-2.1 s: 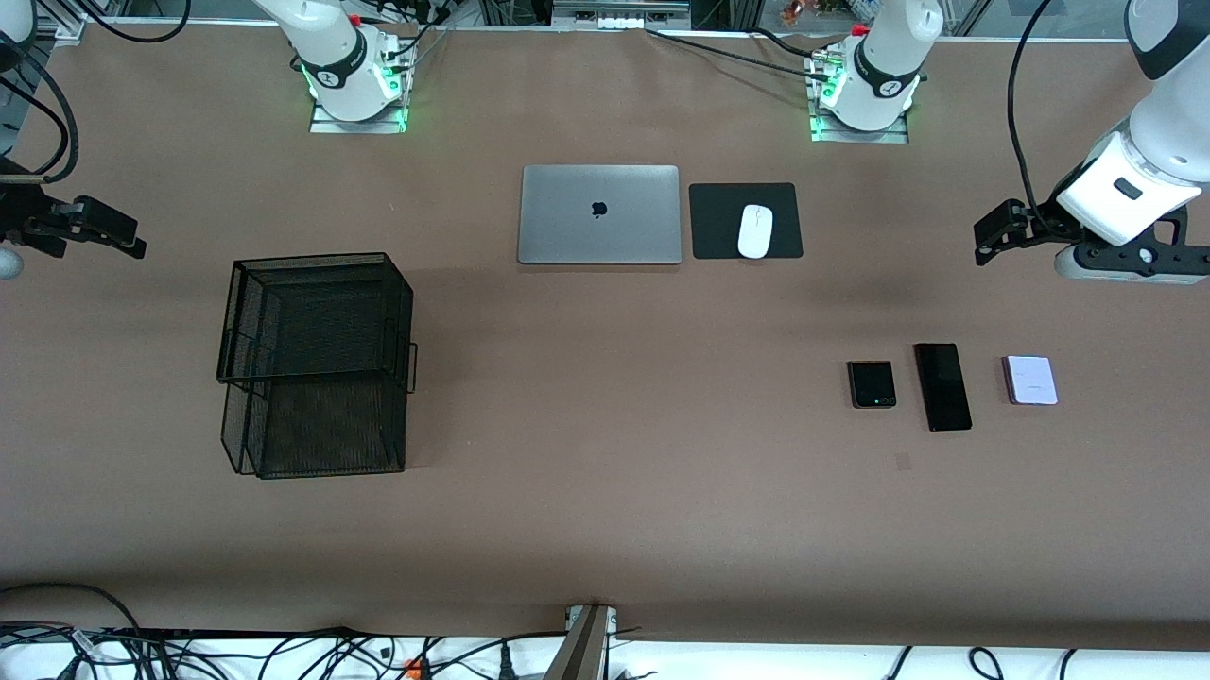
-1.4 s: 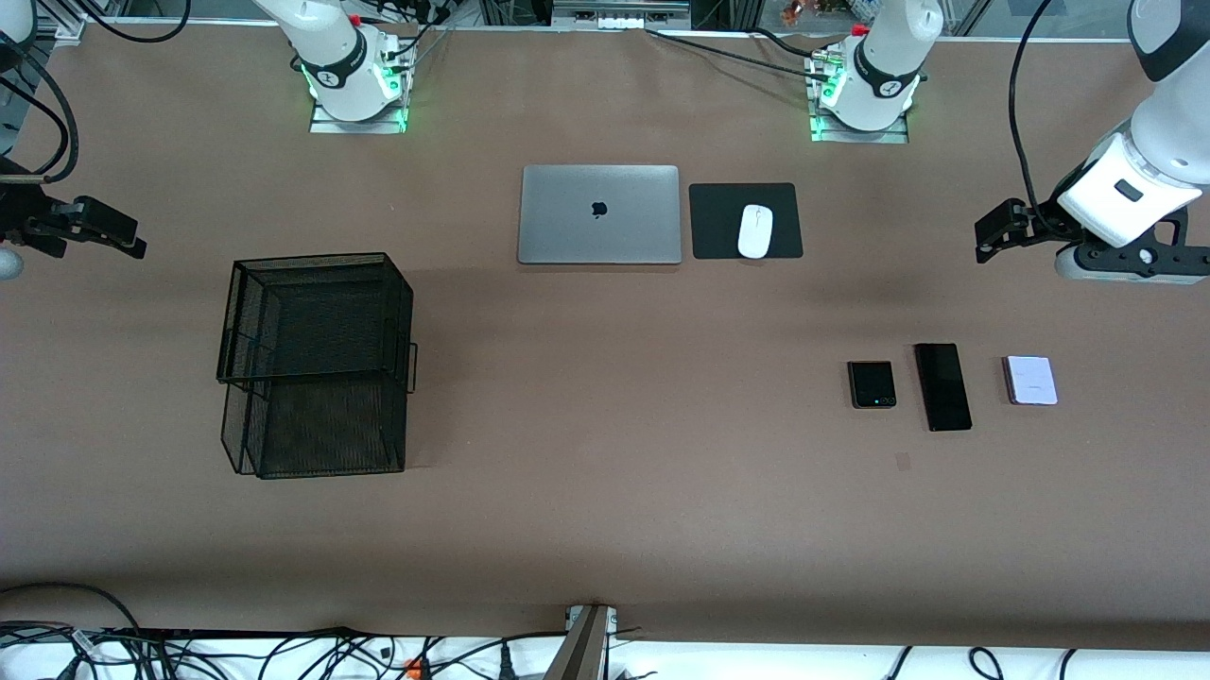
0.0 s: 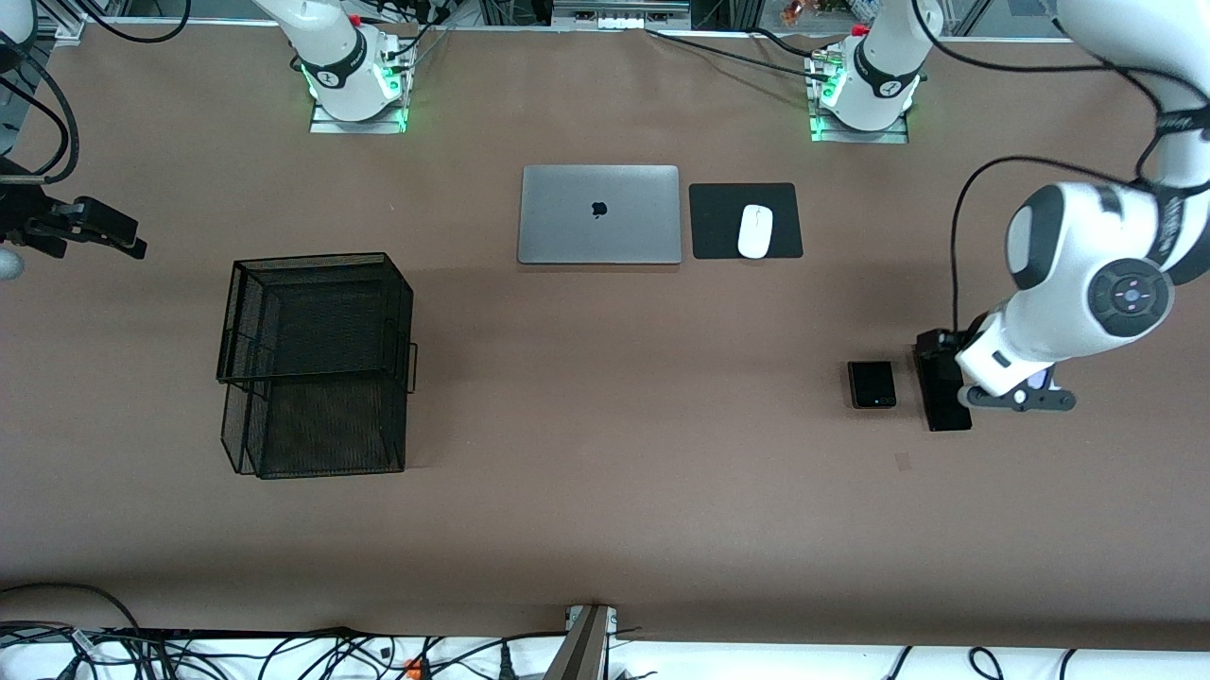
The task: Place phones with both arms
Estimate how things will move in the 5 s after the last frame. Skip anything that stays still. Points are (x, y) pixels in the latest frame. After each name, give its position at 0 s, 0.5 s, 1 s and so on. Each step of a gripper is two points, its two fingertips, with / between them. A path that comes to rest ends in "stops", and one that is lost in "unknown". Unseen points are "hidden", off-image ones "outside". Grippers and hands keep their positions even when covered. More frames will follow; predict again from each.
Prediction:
small square black folded phone: (872, 383) (872, 383) (872, 383) (872, 383) (848, 381) (814, 376) (794, 374) hidden hidden (590, 359) (590, 359)
robot's left gripper: (928, 348)/(988, 351) (870, 385)/(921, 387) (841, 386)/(888, 387) (842, 387)/(886, 387) (845, 387)/(883, 388) (827, 382)/(868, 385) (689, 359)/(734, 364) (576, 367)/(617, 370) (562, 359)/(609, 363) (639, 384)/(695, 379) (844, 411)/(906, 405)
robot's right gripper: (67, 251)/(140, 252) (68, 251)/(141, 253) (68, 251)/(141, 253) (68, 251)/(141, 253) (68, 251)/(141, 253) (68, 251)/(141, 253) (68, 252)/(141, 253) (68, 252)/(142, 253) (68, 252)/(142, 253) (96, 259)/(168, 257) (287, 296)/(354, 294)

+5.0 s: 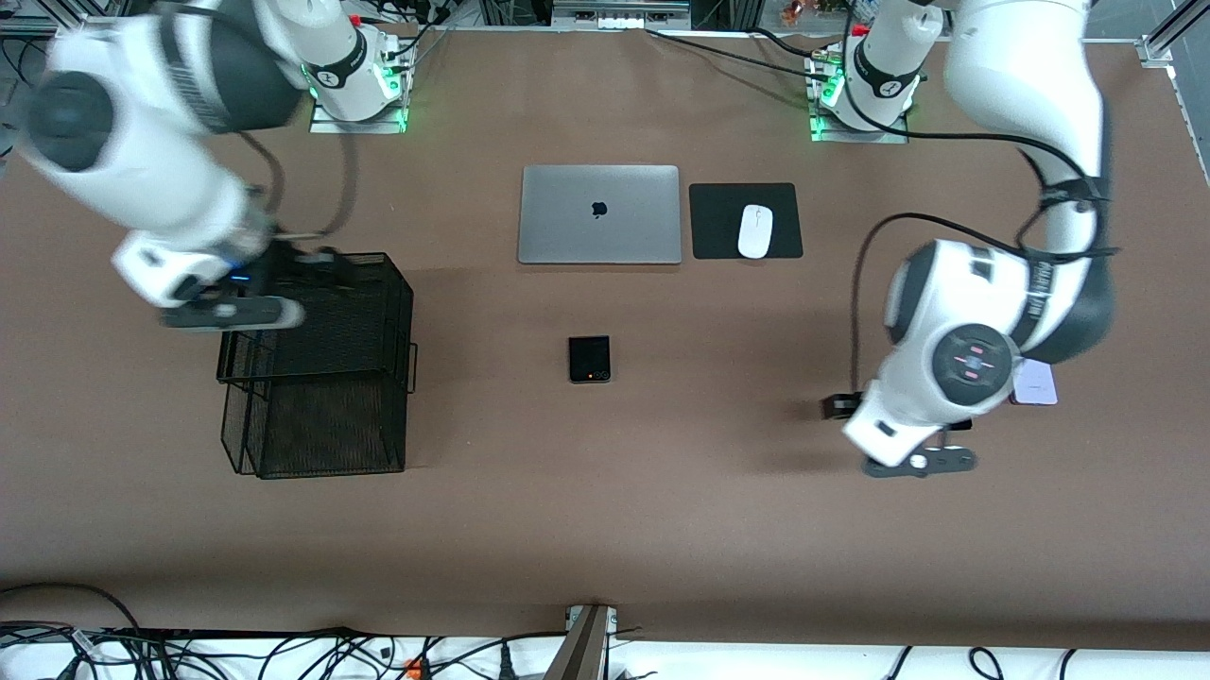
small square black folded phone: (590, 359) (590, 359) (590, 359) (590, 359) (591, 360) (571, 359) (432, 339) (294, 320) (246, 316) (259, 324) (272, 331)
long black smartphone: (943, 385) (943, 385) (943, 385) (943, 385) (942, 387) (921, 391) (829, 381) (736, 371) (677, 365) (640, 362) (602, 360)
robot's left gripper: (840, 411)/(902, 405) (908, 410)/(964, 408) (925, 385)/(976, 380) (919, 378)/(968, 373) (912, 377)/(952, 374) (907, 379)/(948, 378) (907, 380)/(953, 382) (770, 357)/(818, 365) (604, 347)/(646, 348) (563, 342)/(603, 339) (578, 359)/(629, 353)
robot's right gripper: (280, 295)/(347, 293) (519, 289)/(579, 289) (564, 319)/(617, 321) (565, 344)/(614, 344) (566, 351)/(614, 350) (570, 351)/(610, 350) (485, 305)/(536, 310) (263, 299)/(315, 300) (227, 308)/(274, 307) (250, 318)/(294, 318) (213, 320)/(271, 318)

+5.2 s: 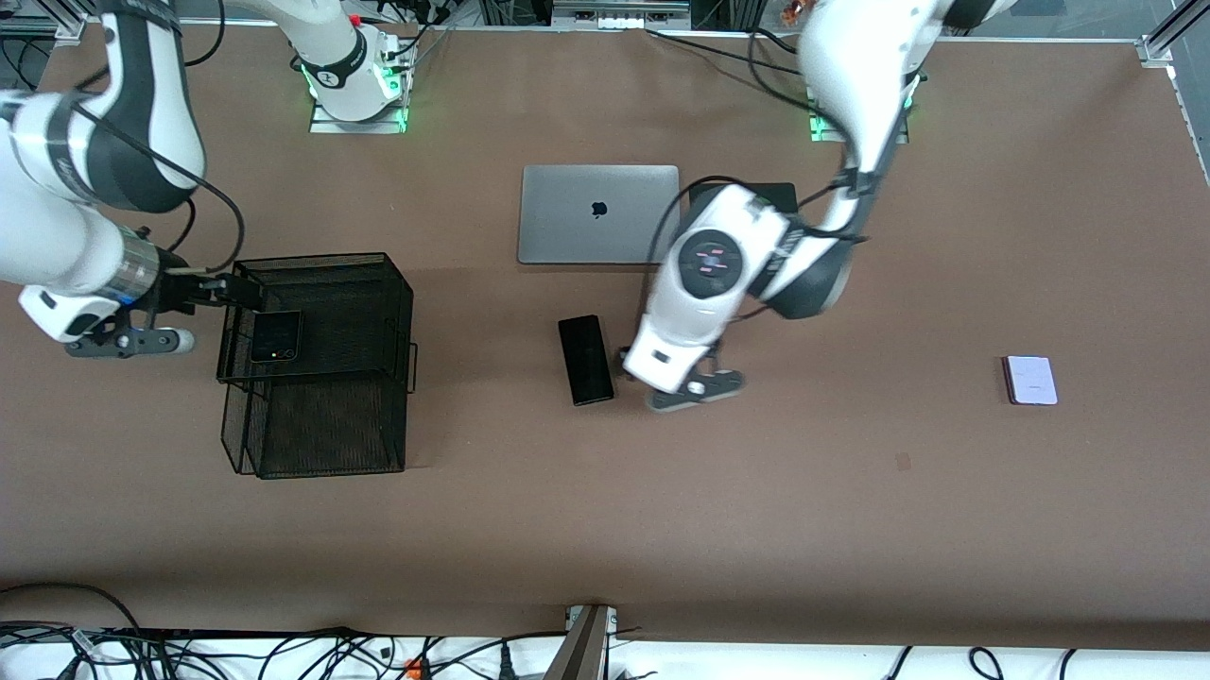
long black smartphone: (586, 359) (586, 359) (586, 359) (586, 359) (586, 359) (557, 348) (525, 336) (493, 324) (431, 319) (366, 315) (342, 314)
lavender folded phone: (1030, 380) (1030, 380) (1030, 380) (1030, 380) (1030, 380) (1011, 379) (989, 377) (968, 376) hidden hidden hidden
robot's left gripper: (634, 374)/(688, 361) (831, 399)/(893, 392) (956, 395)/(1017, 394) (1011, 389)/(1066, 391) (1006, 381)/(1056, 383) (1001, 382)/(1046, 383) (994, 383)/(1036, 387) (952, 374)/(1000, 380) (755, 346)/(803, 354) (595, 341)/(637, 343) (563, 328)/(606, 330)
robot's right gripper: (193, 308)/(254, 305) (283, 299)/(347, 301) (507, 302)/(566, 298) (558, 334)/(610, 325) (561, 356)/(609, 346) (566, 361)/(607, 352) (573, 343)/(614, 335) (487, 305)/(537, 308) (306, 301)/(355, 302) (312, 301)/(355, 297) (318, 309)/(362, 307)

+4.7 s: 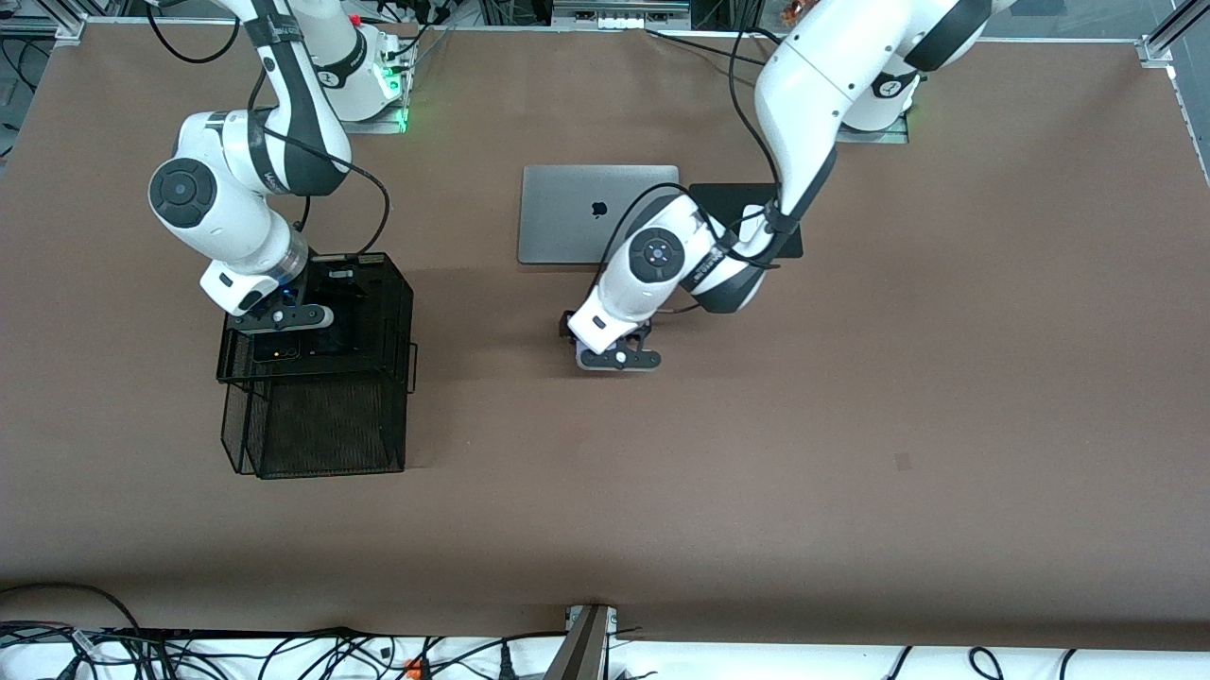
lavender folded phone: hidden hidden hidden (586, 334) (586, 334) (586, 334) hidden (586, 334) hidden hidden (403, 358)
robot's left gripper: (572, 337)/(613, 338) (561, 332)/(609, 334) (648, 355)/(703, 352) (832, 346)/(900, 351) (1002, 314)/(1080, 319) (1004, 261)/(1081, 264) (1001, 259)/(1077, 261) (998, 257)/(1073, 259) (995, 253)/(1070, 256) (989, 263)/(1067, 268) (988, 264)/(1064, 269)
robot's right gripper: (314, 303)/(357, 300) (315, 312)/(368, 309) (281, 308)/(340, 304) (315, 295)/(379, 298) (509, 285)/(568, 293) (564, 314)/(617, 318) (557, 339)/(607, 339) (565, 335)/(612, 333) (566, 340)/(607, 337) (543, 330)/(590, 330) (365, 354)/(419, 358)

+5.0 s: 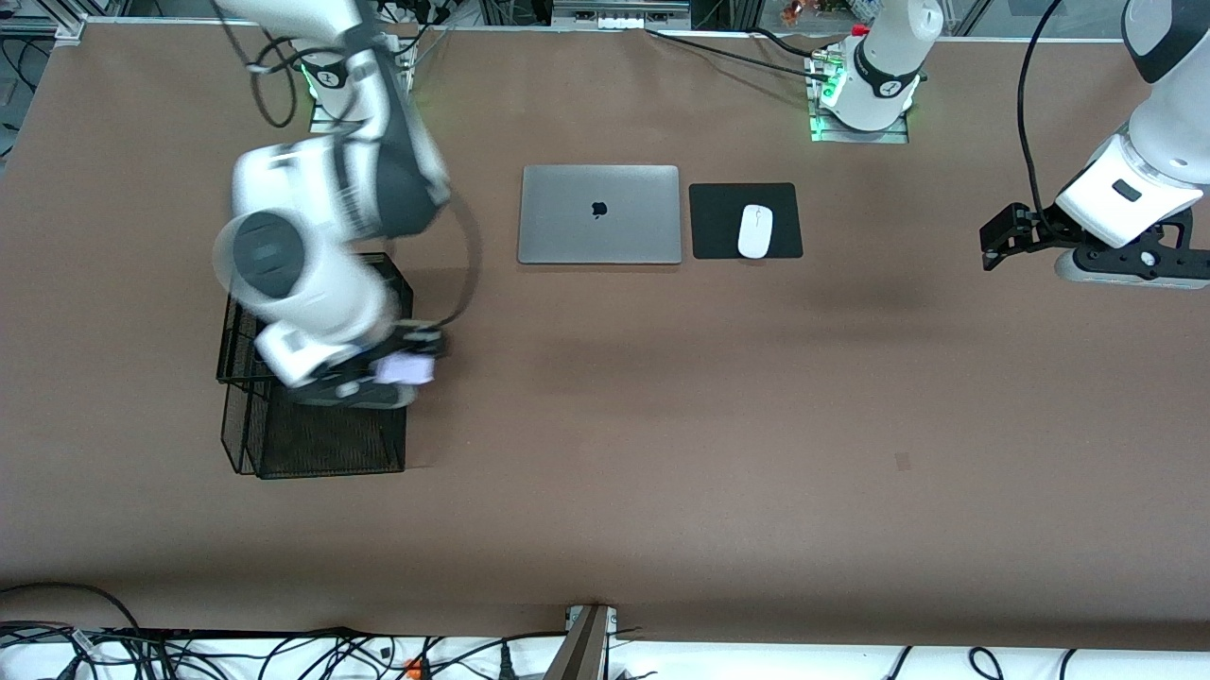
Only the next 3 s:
lavender folded phone: (405, 357) (355, 397) (307, 436) (329, 425) stops
robot's right gripper: (372, 352)/(426, 356) (241, 407)/(295, 408) (282, 436)/(330, 437) (292, 431)/(346, 432) (237, 409)/(296, 411) (172, 345)/(242, 344) (106, 275)/(180, 277)

